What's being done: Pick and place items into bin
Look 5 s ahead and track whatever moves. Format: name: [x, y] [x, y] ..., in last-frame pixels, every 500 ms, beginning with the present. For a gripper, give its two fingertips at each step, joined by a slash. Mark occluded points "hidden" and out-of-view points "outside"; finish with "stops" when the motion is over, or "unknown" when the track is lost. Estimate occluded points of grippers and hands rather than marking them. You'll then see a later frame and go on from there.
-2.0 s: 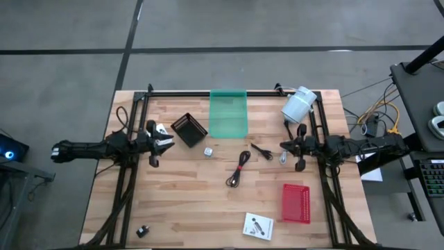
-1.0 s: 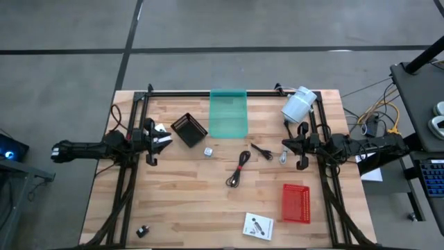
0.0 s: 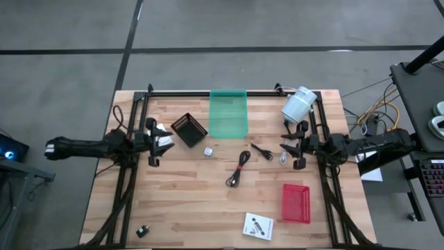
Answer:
robot's left gripper: [176, 136]/[177, 145] [183, 134]/[183, 145] [186, 135]/[187, 145] stops
robot's right gripper: [279, 144]/[280, 136] [276, 145]/[277, 136] [270, 154]/[269, 144] [255, 171]/[253, 161] [251, 185]/[249, 176] [249, 192]/[248, 183] [246, 192]/[244, 182] [245, 187]/[242, 179] [240, 186]/[237, 179] [237, 188]/[233, 181] [235, 185]/[231, 179]

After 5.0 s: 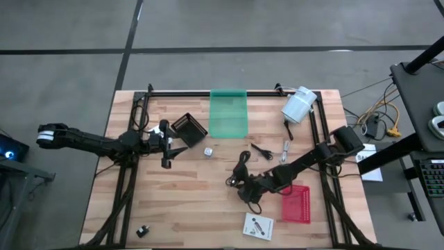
black coiled cable with red tie: [238, 169] [238, 169] [238, 169] [238, 169] [238, 169] [241, 169] [239, 167] [236, 165] [234, 161] [233, 158] [234, 156]
robot's right gripper: [235, 185]/[231, 179] [235, 187]/[231, 180] [235, 186]/[231, 179] [235, 186]/[231, 179] [234, 184]/[232, 181] [233, 183]/[233, 182] [231, 182]/[231, 182] [226, 176]/[226, 176] [224, 163]/[224, 163] [224, 160]/[224, 159] [226, 158]/[226, 158]

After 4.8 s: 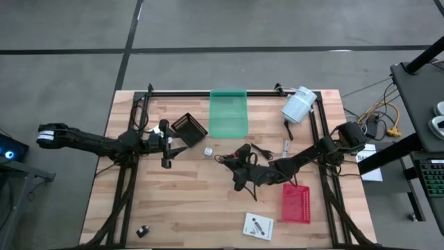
black coiled cable with red tie: [232, 158] [240, 152] [249, 147] [256, 142] [262, 137] [261, 133] [258, 129] [255, 125] [252, 118] [248, 111] [243, 110]
robot's right gripper: [224, 160]/[224, 160] [232, 154]/[232, 154] [244, 146]/[244, 146] [252, 141]/[252, 141] [260, 134]/[260, 134] [259, 130]/[259, 130] [258, 127]/[259, 127] [256, 122]/[256, 122] [253, 114]/[253, 114] [251, 107]/[251, 107] [246, 105]/[246, 105]

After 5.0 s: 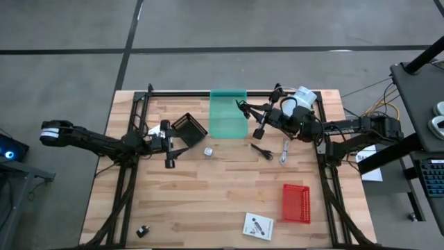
black coiled cable with red tie: [243, 110] [243, 110] [243, 110] [240, 109] [234, 107] [232, 100] [229, 98] [229, 96] [229, 94] [231, 100] [231, 101]
robot's left gripper: [189, 135]/[190, 146] [193, 139]/[194, 149] [198, 145]/[199, 155] [201, 148]/[201, 158] [203, 143]/[204, 153] [198, 137]/[199, 148] [189, 131]/[190, 142] stops
robot's right gripper: [246, 105]/[246, 105] [245, 105]/[245, 105] [245, 105]/[245, 105] [245, 104]/[245, 103] [234, 100]/[234, 99] [232, 92]/[233, 91] [228, 89]/[228, 88] [219, 85]/[219, 85] [223, 83]/[223, 83] [224, 89]/[225, 89] [224, 88]/[224, 88]

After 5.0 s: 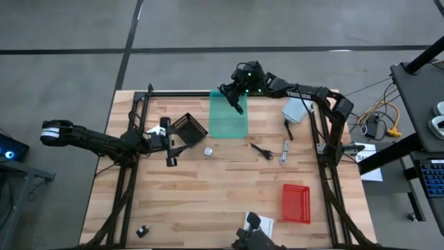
robot's right gripper: [224, 88]/[224, 88] [222, 91]/[222, 91] [221, 91]/[221, 91] [220, 92]/[221, 90] [224, 96]/[225, 94] [233, 113]/[233, 110] [245, 137]/[245, 134] [256, 143]/[256, 141] [255, 147]/[256, 145] stops

